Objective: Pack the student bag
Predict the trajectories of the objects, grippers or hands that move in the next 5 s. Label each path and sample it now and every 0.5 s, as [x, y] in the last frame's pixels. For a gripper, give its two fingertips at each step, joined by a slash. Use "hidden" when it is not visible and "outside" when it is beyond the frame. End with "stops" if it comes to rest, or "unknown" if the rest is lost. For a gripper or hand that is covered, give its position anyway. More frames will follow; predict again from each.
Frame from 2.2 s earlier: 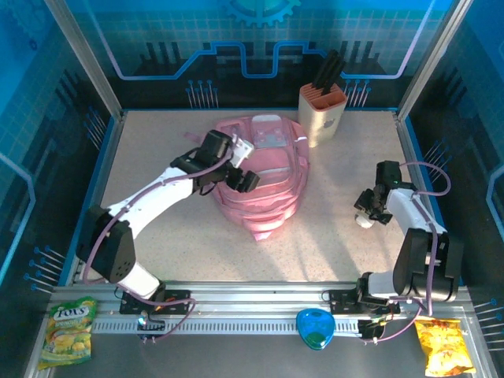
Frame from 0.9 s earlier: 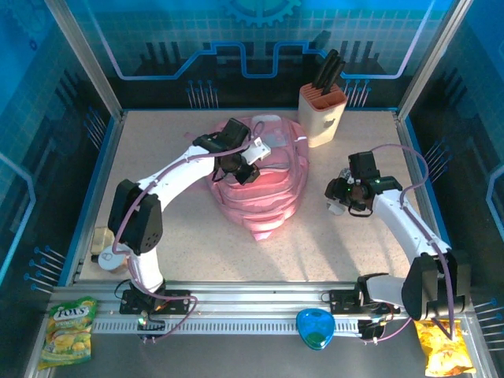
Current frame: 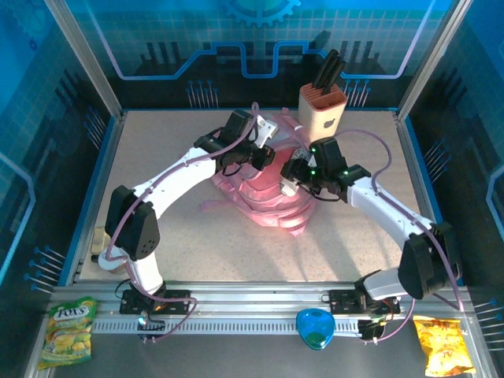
white patterned pouch: [295, 172] [279, 167] [277, 166] [272, 159] hidden hidden hidden hidden hidden hidden hidden
robot's left gripper: [273, 156]/[274, 156] [273, 152]/[273, 152] [273, 152]/[273, 152] [271, 151]/[272, 151] [255, 146]/[271, 149] [226, 170]/[239, 162] [235, 176]/[242, 170] [244, 172]/[244, 171] stops
robot's right gripper: [284, 173]/[296, 181] [274, 162]/[288, 175] [280, 174]/[286, 180] [270, 163]/[273, 165] [290, 183]/[300, 189] [279, 189]/[296, 195] [262, 190]/[279, 194] [249, 195]/[264, 197] [245, 189]/[256, 192] [247, 186]/[254, 188] [256, 190]/[257, 190]

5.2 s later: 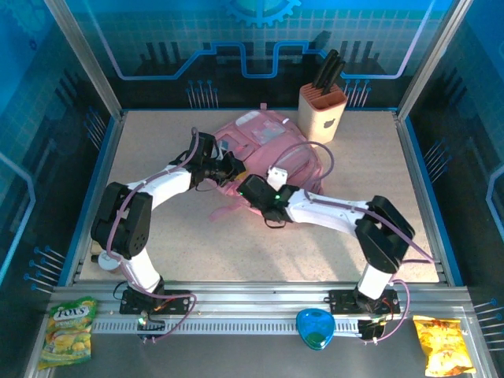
pink backpack: [266, 166] [265, 166] [265, 166] [251, 168] [236, 174] [237, 174] stops
robot's left gripper: [246, 171]/[246, 171] [244, 171]/[244, 171] [242, 170]/[242, 170] [210, 171]/[217, 163] [193, 182]/[200, 172] [200, 179]/[201, 177] [204, 179]/[205, 179] [204, 177]/[205, 176] [204, 175]/[205, 175] [200, 174]/[205, 172] [146, 179]/[171, 166]
robot's right gripper: [268, 195]/[269, 196] [276, 194]/[280, 193] [277, 192]/[278, 191] [259, 189]/[260, 189] [215, 195]/[216, 195] [215, 195]/[215, 195] [237, 195]/[238, 195] [266, 191]/[268, 190] [276, 180]/[280, 177] [278, 169]/[291, 164] [325, 163]/[355, 162]

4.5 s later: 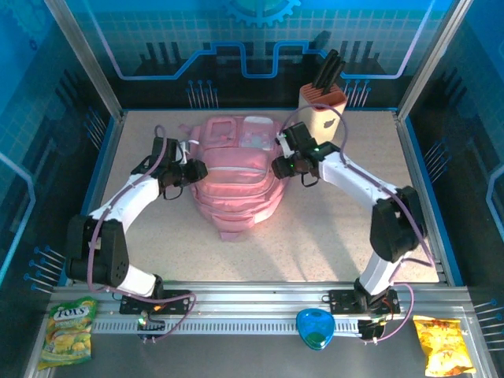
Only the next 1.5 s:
robot's left gripper: [199, 174]/[205, 171] [145, 180]/[170, 166] [145, 184]/[171, 175] [160, 180]/[186, 178]
robot's right gripper: [278, 169]/[292, 164] [326, 163]/[357, 163] [345, 181]/[374, 184] [331, 179]/[358, 177]

